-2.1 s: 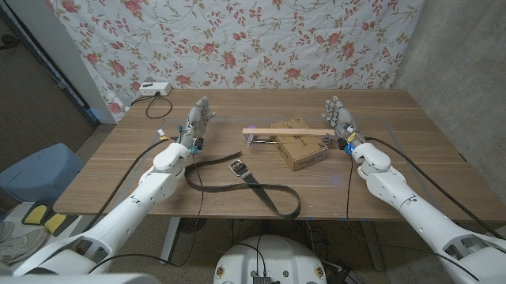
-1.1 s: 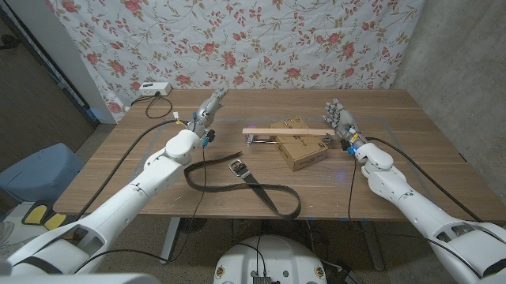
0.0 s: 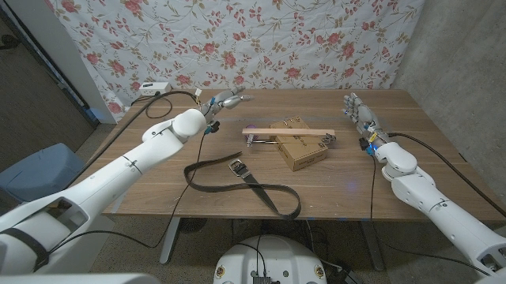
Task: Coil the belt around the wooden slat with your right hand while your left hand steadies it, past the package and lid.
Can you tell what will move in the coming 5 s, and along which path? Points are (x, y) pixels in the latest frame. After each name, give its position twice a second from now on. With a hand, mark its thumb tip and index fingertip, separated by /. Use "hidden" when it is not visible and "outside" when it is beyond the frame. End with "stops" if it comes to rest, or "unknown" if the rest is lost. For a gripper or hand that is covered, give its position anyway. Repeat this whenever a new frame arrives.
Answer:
left robot hand: (253, 98)/(245, 88) (260, 106)/(253, 91) (265, 113)/(260, 95) (267, 121)/(265, 103) (269, 127)/(266, 110) (267, 133)/(266, 118) (268, 138)/(266, 124) (270, 140)/(267, 127) (271, 139)/(268, 130) (271, 138)/(269, 128) (270, 136)/(270, 125)
right robot hand: (342, 110)/(345, 97) (358, 110)/(361, 97) (368, 112)/(372, 99) (372, 114)/(377, 100) (376, 115)/(381, 103) (378, 117)/(383, 105) (379, 118)/(385, 106) (381, 119)/(387, 108) (383, 120)/(389, 109) stops

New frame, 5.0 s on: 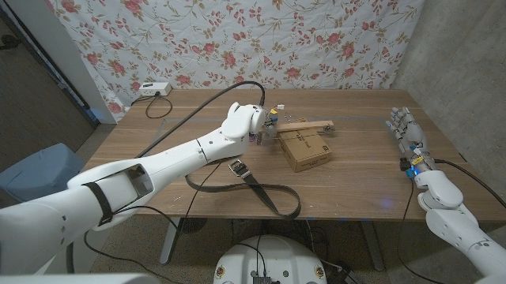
wooden slat hanger with metal clips: (289, 128) (285, 119) (280, 109) (283, 99) (288, 89) (288, 84) (288, 79) (287, 74) (285, 72) stops
left robot hand: (270, 136)/(270, 125) (269, 126)/(272, 116) (270, 116)/(270, 106) (269, 108)/(270, 96) (268, 103)/(268, 88) (266, 100)/(264, 86) (264, 97)/(260, 83) (262, 95)/(256, 81) (259, 94)/(254, 80) stops
right robot hand: (387, 122)/(392, 111) (387, 123)/(392, 112) (378, 126)/(382, 115) (362, 129)/(361, 118) (342, 132)/(337, 120) (323, 132)/(319, 122) (304, 133)/(301, 124) (286, 135)/(284, 125) (270, 138)/(270, 126) (259, 141)/(257, 129) (251, 145)/(249, 132)

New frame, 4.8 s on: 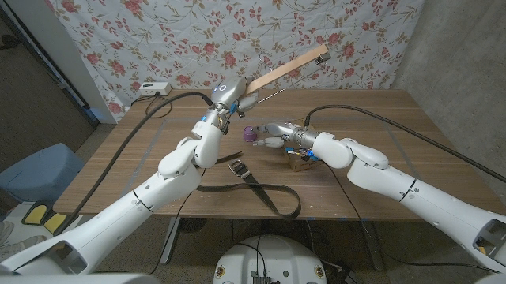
dark belt with metal buckle: (244, 185) (244, 185) (244, 185) (244, 185) (244, 185) (244, 184) (244, 182) (244, 180) (245, 176) (251, 170) (259, 164)
right robot hand: (253, 144)/(251, 131) (248, 148)/(245, 135) (243, 152)/(240, 138) (237, 156)/(233, 142) (233, 158)/(229, 145) (232, 159)/(229, 150) (234, 157)/(231, 151) (238, 152)/(235, 147) (249, 137)/(247, 130) (268, 120)/(268, 112) (290, 109)/(289, 101)

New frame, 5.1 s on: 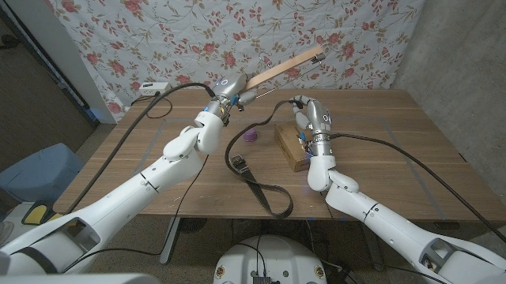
wooden slat hanger with metal clips: (281, 69) (283, 71) (289, 76) (296, 85) (301, 92) (303, 96) (305, 97) (305, 96) (304, 94) (304, 86) (307, 75)
dark belt with metal buckle: (260, 163) (271, 157) (279, 152) (285, 146) (287, 138) (289, 132) (293, 128) (299, 126) (304, 126) (309, 128) (314, 127)
left robot hand: (257, 89)/(251, 76) (261, 88)/(255, 74) (267, 90)/(263, 76) (276, 96)/(274, 82) (282, 101)/(281, 86) (284, 105)/(283, 89) (284, 106)/(283, 90) (283, 107)/(282, 90) (280, 106)/(278, 90) (278, 101)/(275, 84) (279, 94)/(275, 77)
right robot hand: (295, 107)/(293, 99) (317, 100)/(317, 93) (339, 89)/(342, 82) (348, 75)/(352, 67) (344, 55)/(350, 47) (344, 39)/(349, 31) (349, 27)/(354, 20) (355, 21)/(362, 14) (364, 22)/(371, 15) (367, 33)/(374, 26) (366, 48)/(373, 41)

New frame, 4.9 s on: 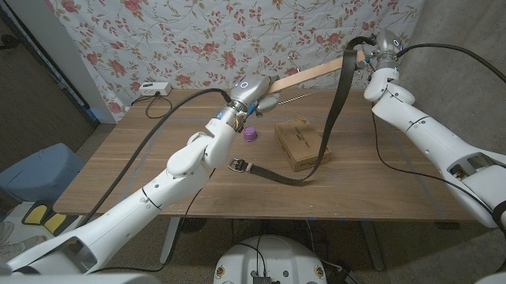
wooden slat hanger with metal clips: (307, 77) (308, 69) (309, 61) (310, 54) (309, 58) (309, 62) (308, 64) (308, 65) (311, 66) (312, 68) (315, 71)
dark belt with metal buckle: (314, 129) (314, 121) (313, 113) (313, 106) (314, 110) (314, 114) (315, 117) (317, 116) (324, 110) (324, 107) (331, 101)
left robot hand: (279, 95)/(275, 78) (280, 90)/(276, 72) (282, 86)/(277, 67) (283, 82)/(278, 61) (283, 82)/(280, 61) (283, 81)/(281, 61) (283, 80)/(282, 60) (284, 80)/(284, 60) (286, 81)/(287, 62) (288, 82)/(289, 62) (291, 84)/(291, 65)
right robot hand: (366, 45)/(373, 38) (363, 62)/(370, 56) (361, 80)/(367, 74) (358, 97)/(364, 92) (358, 114)/(364, 108) (358, 131)/(364, 125) (361, 144)/(368, 139) (374, 144)/(382, 139) (398, 128)/(407, 123) (388, 117)/(399, 109) (420, 89)/(432, 80)

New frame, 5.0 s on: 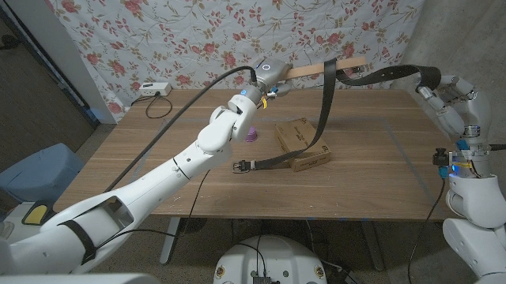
wooden slat hanger with metal clips: (315, 71) (319, 79) (325, 86) (328, 93) (327, 99) (327, 99) (326, 97) (326, 87) (326, 76) (326, 69) (325, 65)
dark belt with metal buckle: (331, 101) (338, 92) (340, 89) (339, 93) (333, 100) (327, 100) (320, 98) (320, 96) (320, 94) stops
left robot hand: (291, 84)/(291, 65) (293, 92)/(296, 73) (297, 100)/(300, 81) (299, 105)/(302, 86) (299, 110)/(304, 91) (300, 110)/(304, 91) (300, 109)/(304, 90) (297, 102)/(300, 82) (295, 95)/(296, 75) (294, 90)/(295, 69) (293, 86)/(294, 65)
right robot hand: (420, 89)/(432, 80) (431, 59)/(444, 47) (449, 12)/(463, 8) outside outside outside outside outside (338, 54)/(340, 47) (340, 64)/(341, 57) (342, 80)/(343, 74)

